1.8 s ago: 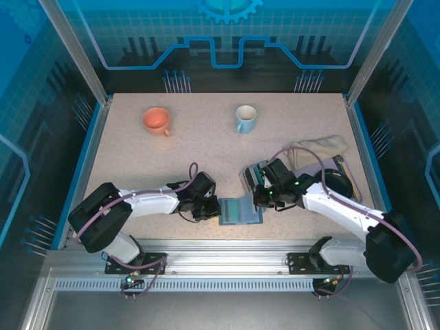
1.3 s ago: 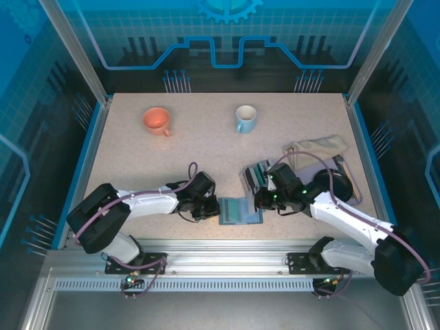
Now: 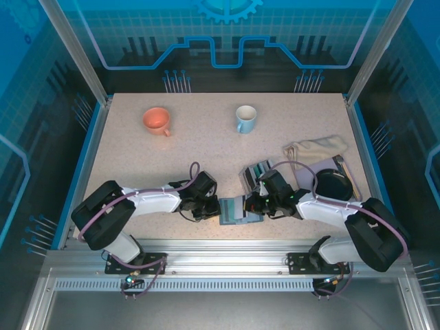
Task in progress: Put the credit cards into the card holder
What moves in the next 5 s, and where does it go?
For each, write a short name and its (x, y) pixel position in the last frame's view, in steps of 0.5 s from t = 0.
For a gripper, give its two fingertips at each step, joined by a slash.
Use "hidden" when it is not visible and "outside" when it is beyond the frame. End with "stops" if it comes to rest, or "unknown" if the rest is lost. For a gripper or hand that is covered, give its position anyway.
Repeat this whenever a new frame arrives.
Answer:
white card with black stripe: (241, 207) (239, 208) (238, 208) (237, 209) (239, 209) (240, 208) (235, 209) (233, 209) stops
robot's left gripper: (217, 214)/(219, 214) (217, 214)/(219, 214) (217, 214)/(219, 214) (217, 214)/(219, 214) (218, 214)/(219, 214) (218, 214)/(219, 214) (218, 214)/(219, 214) (218, 214)/(220, 214) (218, 214)/(220, 214) (213, 212)/(217, 211) (234, 205)/(236, 204)
robot's right gripper: (246, 207)/(246, 207) (247, 211)/(247, 211) (244, 209)/(244, 209) (243, 208)/(243, 208) (245, 208)/(245, 208) (247, 207)/(247, 207) (240, 209)/(241, 209) (239, 210)/(243, 211) (236, 210)/(239, 211) (244, 208)/(248, 208) (245, 211)/(247, 211)

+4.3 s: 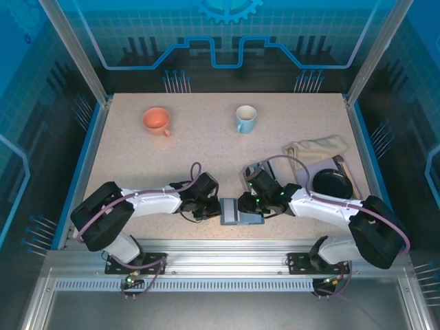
robot's left gripper: (217, 214)/(219, 213) (228, 202)/(231, 201) (231, 212)/(232, 212) (230, 212)/(232, 212) (233, 195)/(240, 194) (226, 185)/(235, 181) (228, 182)/(236, 177) (224, 183)/(232, 177) stops
robot's right gripper: (240, 206)/(245, 207) (246, 210)/(248, 211) (250, 211)/(251, 211) (257, 206)/(262, 206) (275, 168)/(290, 171) (257, 166)/(269, 166) (250, 176)/(259, 174) (249, 178)/(258, 174) (252, 176)/(260, 172) (254, 174)/(259, 172) (256, 173)/(257, 172)

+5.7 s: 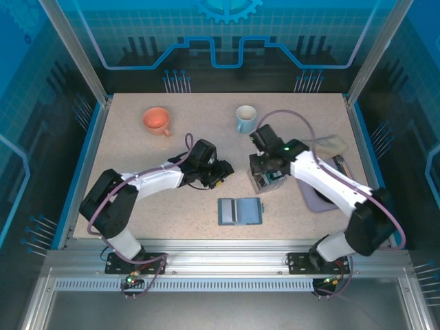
black credit card: (254, 166) (251, 164) (249, 162) (249, 161) (248, 160) (247, 158) (247, 158) (247, 159) (245, 159) (241, 163) (241, 163)
black credit card: hidden hidden hidden hidden hidden hidden (247, 159) (249, 159) (251, 160) (258, 167) (260, 170)
robot's left gripper: (223, 180)/(231, 174) (238, 169)/(244, 162) (244, 165)/(245, 162) (245, 162)/(245, 162) (243, 162)/(246, 157) (244, 162)/(247, 155) (245, 159)/(246, 156) (245, 160)/(246, 157) (244, 161)/(245, 158) (240, 165)/(240, 165) (240, 163)/(240, 163)
robot's right gripper: (259, 165)/(259, 165) (259, 162)/(259, 162) (256, 160)/(256, 160) (253, 161)/(257, 165) (252, 158)/(252, 158) (250, 155)/(250, 156) (250, 157)/(252, 159) (252, 158)/(253, 159) (255, 159)/(256, 159) (261, 164)/(262, 164) (264, 167)/(265, 168)

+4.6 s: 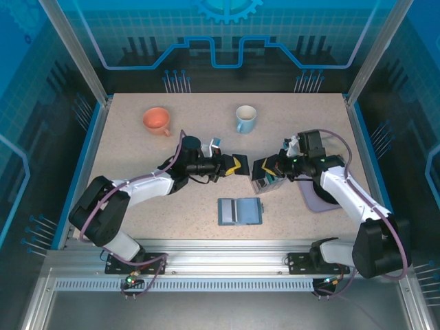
black credit card: (241, 164) (241, 162) (238, 163) (234, 169) (230, 175) (230, 186) (232, 201) (233, 207) stops
robot's left gripper: (239, 166)/(239, 165) (240, 163)/(240, 163) (237, 164)/(237, 164) (233, 170)/(233, 170) (229, 176)/(229, 176) (226, 182)/(226, 182) (230, 207)/(230, 207) (232, 208)/(232, 208) (235, 209)/(235, 209) (239, 209)/(239, 209) (234, 211)/(234, 211)
robot's right gripper: (263, 166)/(264, 167) (265, 167)/(265, 168) (266, 166)/(266, 167) (264, 166)/(265, 166) (261, 170)/(262, 170) (257, 170)/(265, 169) (255, 200)/(269, 201) (250, 203)/(265, 205) (254, 208)/(263, 208) stops

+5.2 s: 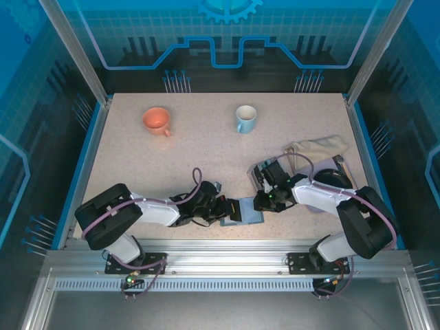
black credit card: (234, 210) (236, 209) (236, 210) (235, 209) (236, 209) (237, 209) (238, 209) (241, 209) (245, 209) (245, 210) (250, 210)
robot's left gripper: (233, 211)/(233, 211) (234, 211)/(235, 211) (234, 211)/(234, 211) (234, 209)/(234, 208) (235, 211)/(235, 211) (235, 210)/(235, 210) (235, 211)/(235, 211) (240, 211)/(240, 211) (245, 210)/(245, 210) (240, 213)/(241, 212) (244, 212)/(244, 212)

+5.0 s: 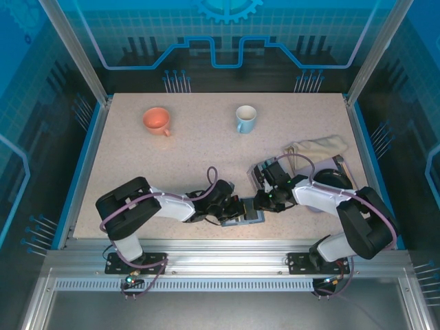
black credit card: (258, 177) (258, 177) (258, 177) (258, 177) (252, 178) stops
clear plastic box of cards: (267, 175) (267, 175) (267, 175) (267, 175) (261, 177) stops
robot's left gripper: (244, 212)/(244, 212) (241, 213)/(246, 211) (227, 205)/(239, 202) (225, 190)/(237, 185) (225, 191)/(237, 185) (235, 184)/(246, 177) (236, 183)/(246, 177) stops
robot's right gripper: (256, 208)/(261, 208) (258, 207)/(266, 208) (270, 178)/(285, 181) (267, 161)/(284, 163) (259, 167)/(273, 171) (266, 166)/(277, 165) (259, 172)/(268, 170) (258, 175)/(268, 172) (262, 173)/(269, 170) (263, 172)/(266, 171) (263, 170)/(263, 169)

